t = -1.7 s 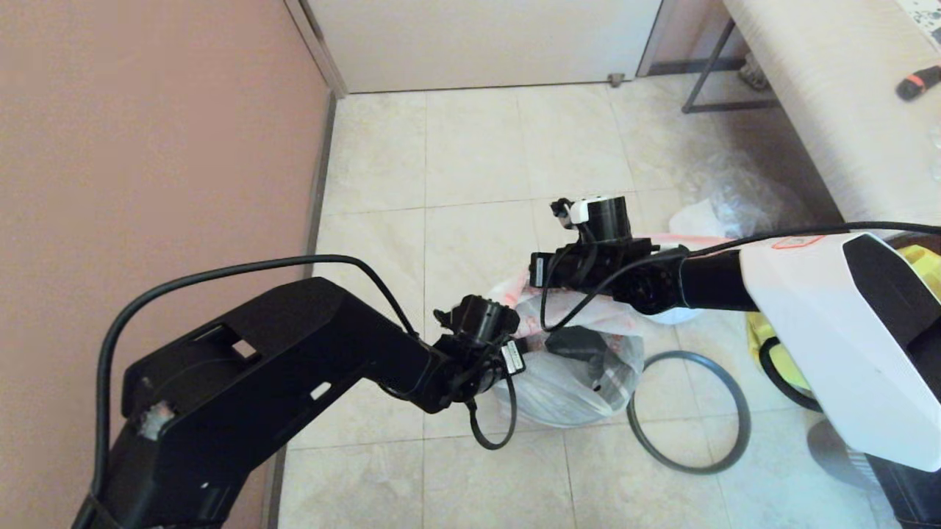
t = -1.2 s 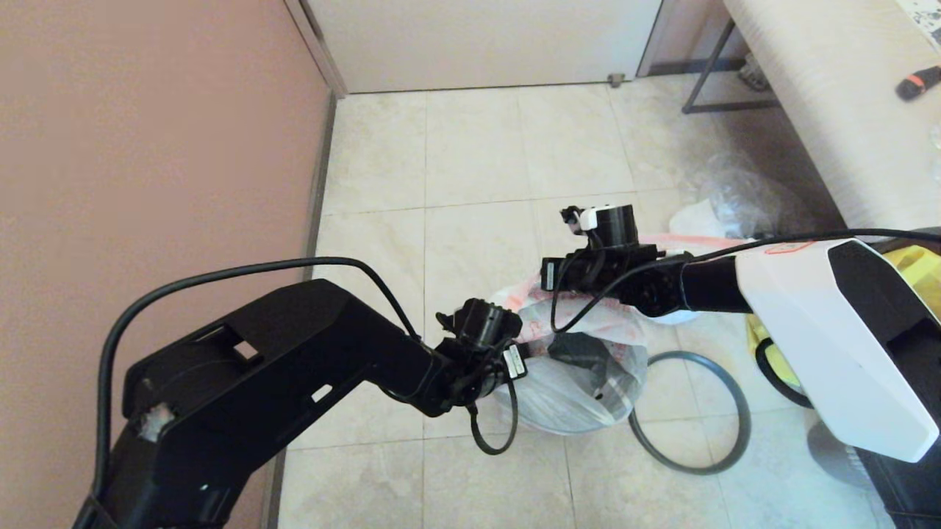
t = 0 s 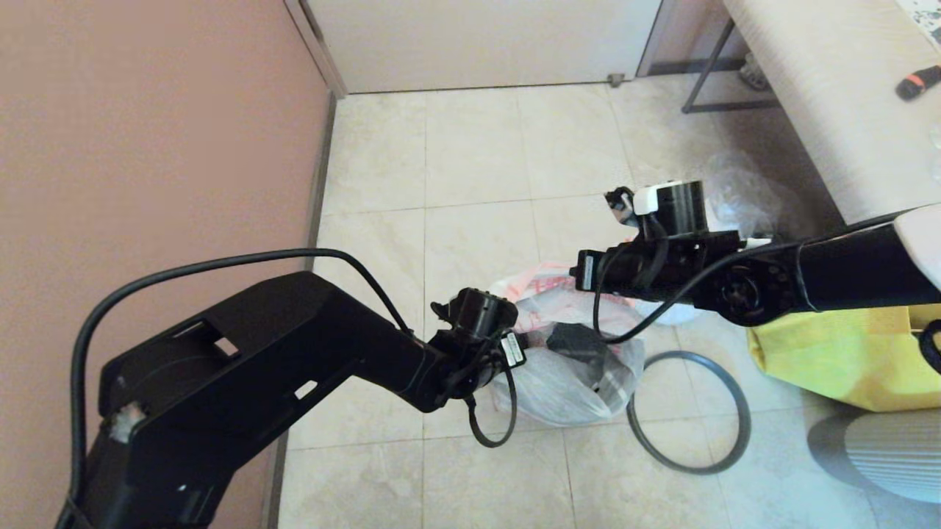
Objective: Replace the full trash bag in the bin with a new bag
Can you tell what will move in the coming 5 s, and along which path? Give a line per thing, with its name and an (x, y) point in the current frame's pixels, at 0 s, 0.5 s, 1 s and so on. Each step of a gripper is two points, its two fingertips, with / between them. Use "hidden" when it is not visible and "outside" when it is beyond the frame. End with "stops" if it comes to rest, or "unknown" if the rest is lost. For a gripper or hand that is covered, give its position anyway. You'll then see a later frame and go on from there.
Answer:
robot's left gripper: (491, 353)/(513, 346) (459, 329)/(503, 316) (473, 310)/(522, 302) (513, 313)/(514, 313) (520, 305)/(521, 305) (517, 288)/(518, 288) (507, 275)/(508, 275) (498, 287)/(499, 287) (492, 298)/(493, 298) (489, 322)/(490, 322) (490, 355)/(491, 355)
robot's right gripper: (573, 270)/(574, 270) (594, 279)/(595, 279) (599, 296)/(600, 296) (603, 297)/(605, 297) (609, 297)/(610, 297) (612, 296)/(613, 297) (613, 298)/(614, 298) (615, 306)/(617, 306) (616, 315)/(617, 315) (636, 287)/(637, 287) (660, 278)/(661, 279)

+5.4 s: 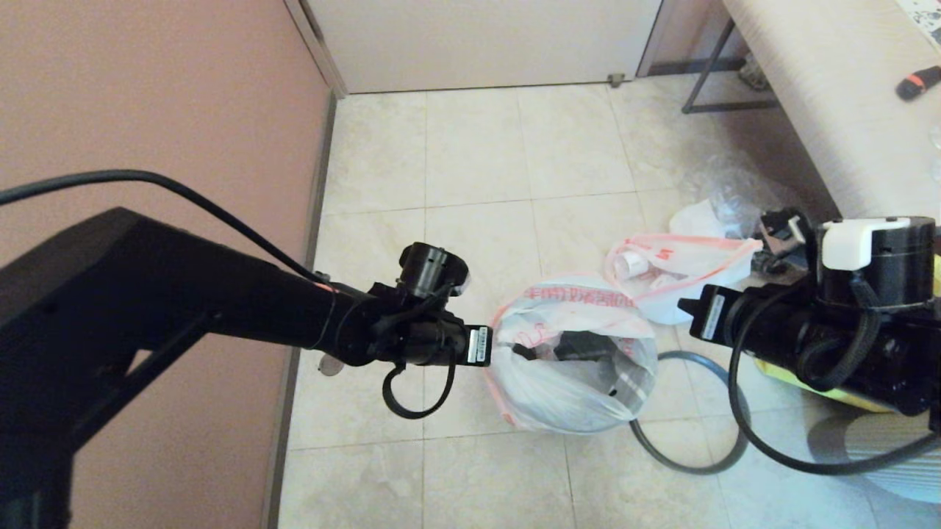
robot's left gripper: (481, 350)/(482, 350) (505, 343)/(506, 343) (550, 347)/(551, 347) (554, 348)/(555, 349) (542, 343)/(543, 343) (536, 347)/(537, 348) (532, 348)/(533, 348) (550, 312)/(551, 312) (539, 330)/(540, 330) (499, 279)/(501, 279) (467, 263)/(468, 263)
robot's right gripper: (683, 302)/(684, 302) (740, 349)/(741, 350) (757, 334)/(758, 334) (761, 328)/(762, 329) (756, 335)/(757, 336) (755, 337)/(756, 338) (750, 341)/(751, 342) (739, 367)/(740, 368) (758, 381)/(759, 381) (751, 386)/(752, 386) (751, 383)/(771, 381)

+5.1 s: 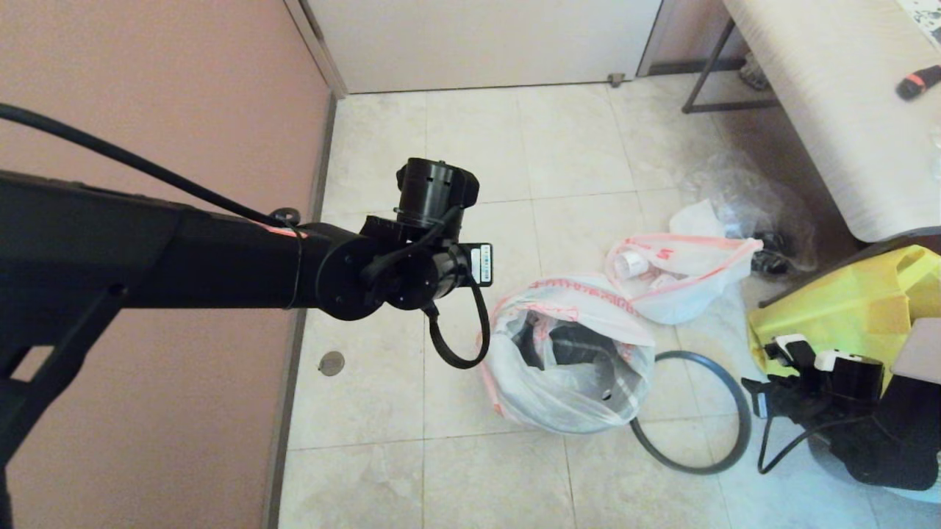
gray bin rim ring: (688, 411) (688, 411) (688, 411) (685, 409) (690, 396) (681, 371) (645, 341) (609, 310) (582, 330) (581, 336) (574, 348)
robot's left gripper: (464, 260)/(466, 260) (456, 256)/(458, 256) (456, 262)/(457, 262) (451, 263)/(453, 263) (438, 257)/(439, 257) (393, 259)/(395, 259) (390, 249)/(392, 249) (391, 246)/(392, 246) (407, 256)/(408, 256) stops
robot's right gripper: (747, 382)/(771, 378) (719, 387)/(756, 379) (716, 381)/(757, 372) (721, 392)/(743, 388) (743, 398)/(746, 398) (786, 321)/(790, 320) (824, 240)/(829, 239) (696, 264)/(700, 263) (653, 300)/(656, 299) (654, 306)/(658, 305) (651, 323)/(655, 322)

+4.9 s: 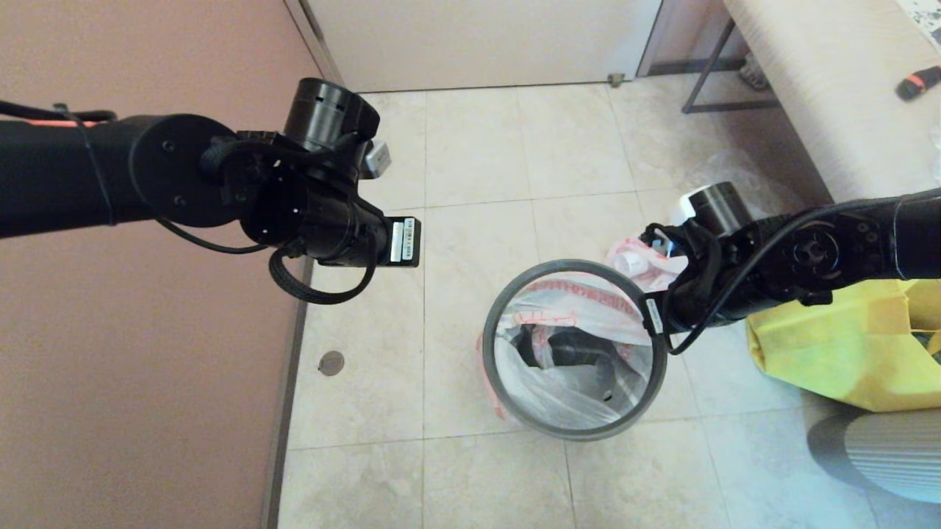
robot's right gripper: (652, 320)/(656, 319) (643, 318)/(647, 317) (649, 336)/(653, 335) (643, 327)/(647, 326) (636, 326)/(639, 325) (627, 329)/(631, 328) (645, 322)/(649, 321) (651, 330)/(654, 329) (639, 334)/(643, 333) (633, 333)/(636, 332) (658, 328)/(662, 327)

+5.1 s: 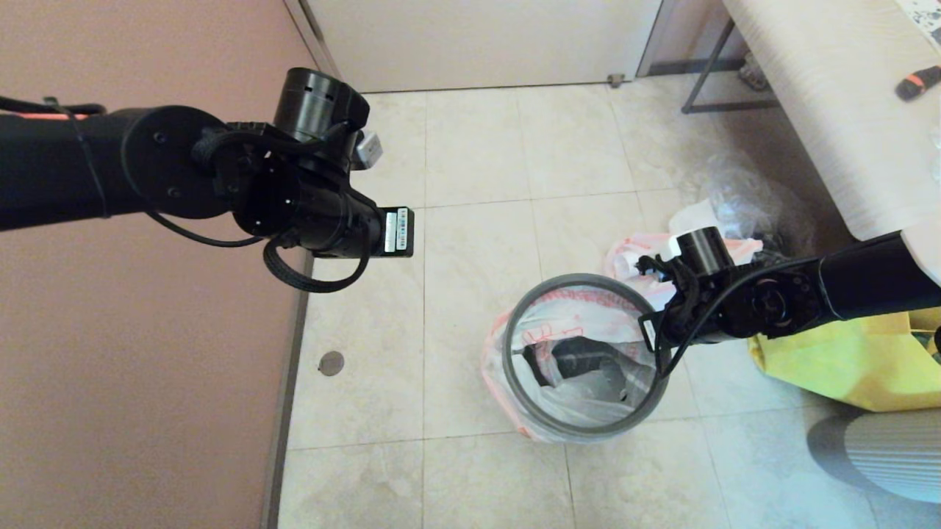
robot's left gripper: (397, 245)/(398, 245) (397, 245)/(399, 245) (398, 245)/(400, 245) (399, 245)/(400, 245) (435, 278)/(436, 278) (486, 331)/(487, 331) (501, 357)/(502, 357) (514, 378)/(515, 378) (508, 367)/(509, 367) (470, 315)/(471, 315) (301, 282)/(303, 283)
robot's right gripper: (660, 328)/(663, 327) (653, 332)/(656, 331) (643, 333)/(647, 332) (633, 338)/(662, 328) (652, 338)/(689, 331) (640, 329)/(640, 329) (624, 340)/(624, 340) (622, 345)/(622, 345) (622, 337)/(623, 337) (688, 310)/(689, 310) (873, 397)/(874, 397)

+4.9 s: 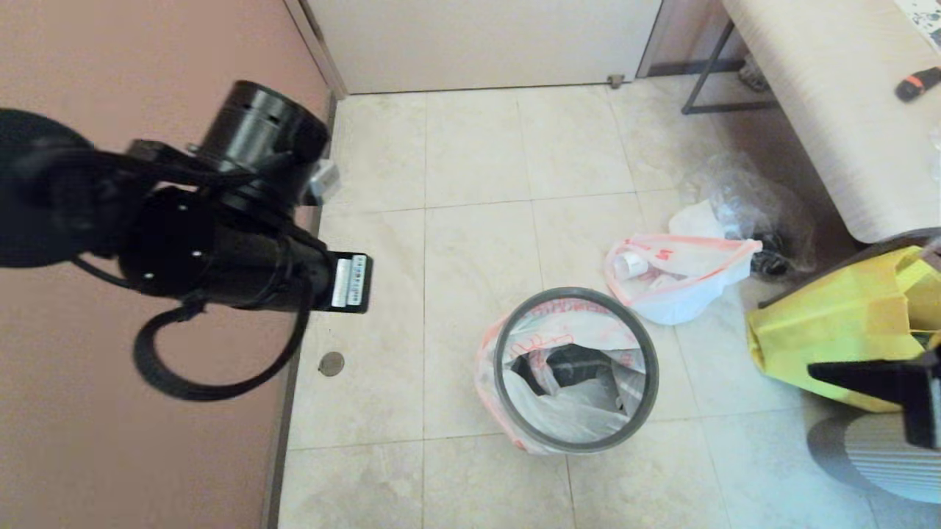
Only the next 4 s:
robot's left gripper: (348, 290)/(349, 291) (118, 284)/(120, 284) outside outside outside outside outside stops
robot's right gripper: (811, 362)/(812, 362) outside outside outside outside outside outside stops

